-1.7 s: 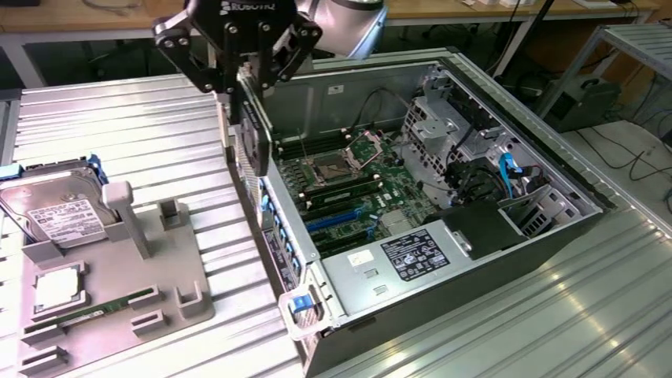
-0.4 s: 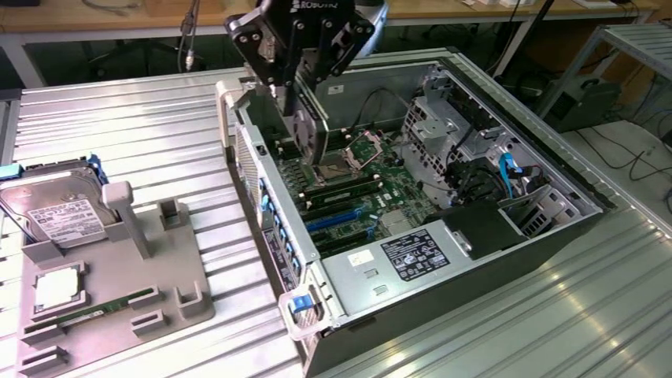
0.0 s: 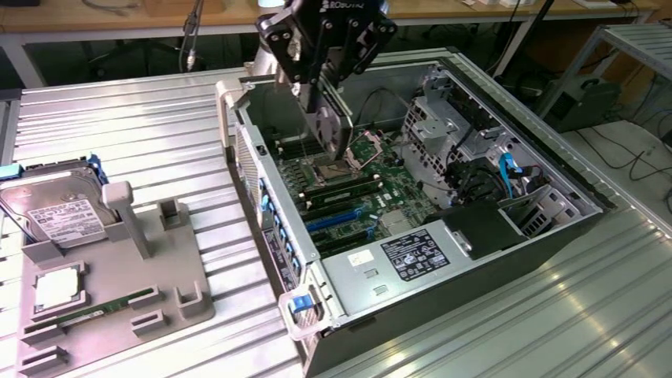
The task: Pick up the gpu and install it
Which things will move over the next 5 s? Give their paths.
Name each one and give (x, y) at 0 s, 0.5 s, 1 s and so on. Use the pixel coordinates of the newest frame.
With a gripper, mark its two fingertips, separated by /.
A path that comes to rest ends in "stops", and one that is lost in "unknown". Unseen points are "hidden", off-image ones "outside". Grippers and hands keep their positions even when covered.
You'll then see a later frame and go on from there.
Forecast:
graphics card: (326, 109) (340, 107) (357, 104) (377, 101) (391, 98) (404, 96) (417, 93) (426, 91) stops
gripper: (321, 105)/(306, 108) (339, 103)/(325, 105) (359, 101)/(346, 104) (379, 99)/(366, 102) (394, 98)/(382, 100) (407, 97)/(396, 99) (422, 95)/(411, 97) (432, 94)/(421, 96) stops

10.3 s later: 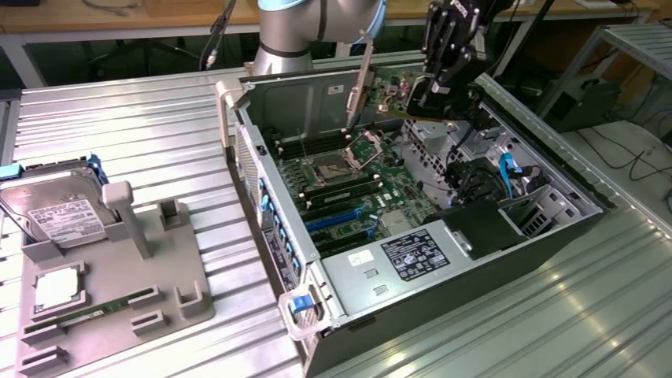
graphics card: (416, 93) (416, 94) (416, 95) (416, 96) (416, 97) (417, 99) (417, 101) (415, 104) (412, 107) (410, 110) (407, 112)
gripper: (425, 95)/(428, 104) (425, 96)/(430, 105) (426, 97)/(432, 105) (425, 96)/(432, 105) (423, 95)/(430, 104) (424, 96)/(432, 105) (426, 97)/(434, 106) (425, 101)/(432, 110) (422, 106)/(429, 115) (421, 108)/(427, 117) (417, 111)/(423, 120)

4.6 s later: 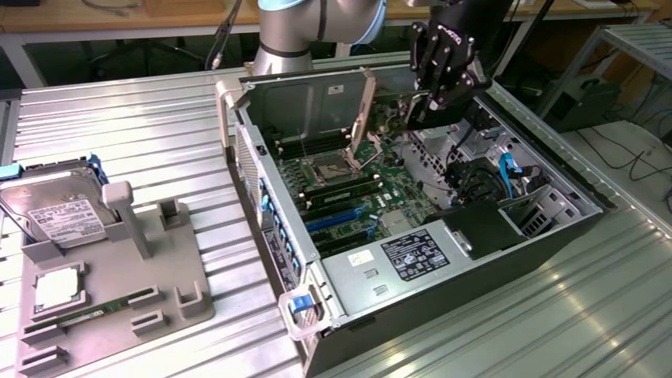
graphics card: (410, 110) (407, 113) (404, 115) (401, 117) (397, 119) (395, 121) (395, 121) (394, 121) (394, 121) (389, 122) (387, 124)
gripper: (419, 109)/(426, 118) (416, 112)/(422, 121) (413, 114)/(421, 123) (411, 116)/(419, 124) (409, 116)/(417, 125) (401, 118)/(409, 127) (401, 118)/(409, 127) (401, 118)/(409, 127) (400, 119)/(408, 127) (396, 119)/(404, 128) (394, 120)/(401, 129)

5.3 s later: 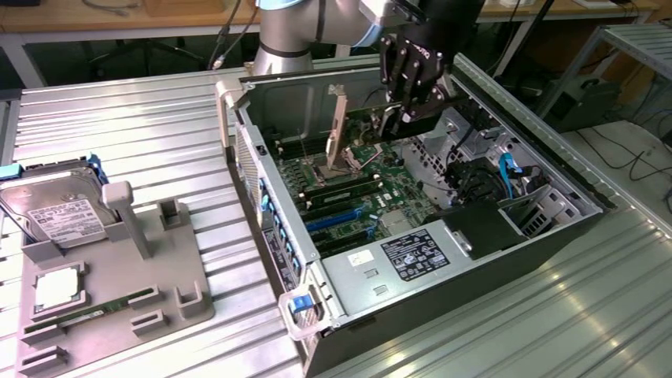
graphics card: (385, 125) (383, 127) (379, 129) (377, 132) (375, 137) (373, 142) (371, 146) (369, 151) (368, 156) (366, 160) (365, 165)
gripper: (392, 121)/(399, 130) (389, 124)/(396, 133) (386, 127)/(392, 136) (383, 129)/(390, 138) (381, 133)/(388, 142) (379, 138)/(386, 147) (377, 143)/(383, 152) (376, 147)/(381, 156) (374, 152)/(379, 161) (371, 157)/(377, 165) (370, 161)/(375, 170)

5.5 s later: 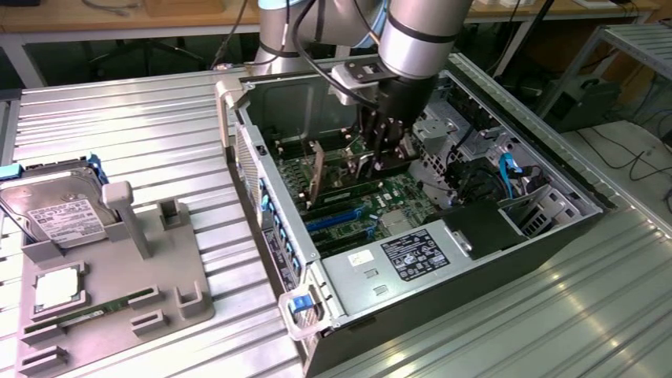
graphics card: (363, 169) (362, 172) (362, 176) (360, 177) (356, 178) (355, 180) (358, 184) (358, 188) (355, 191) (352, 193) (349, 196)
gripper: (368, 165)/(374, 174) (367, 169)/(372, 177) (365, 172)/(370, 181) (365, 173)/(370, 182) (361, 174)/(366, 183) (359, 175)/(364, 184) (361, 179)/(366, 188) (362, 183)/(367, 192) (358, 185)/(363, 194) stops

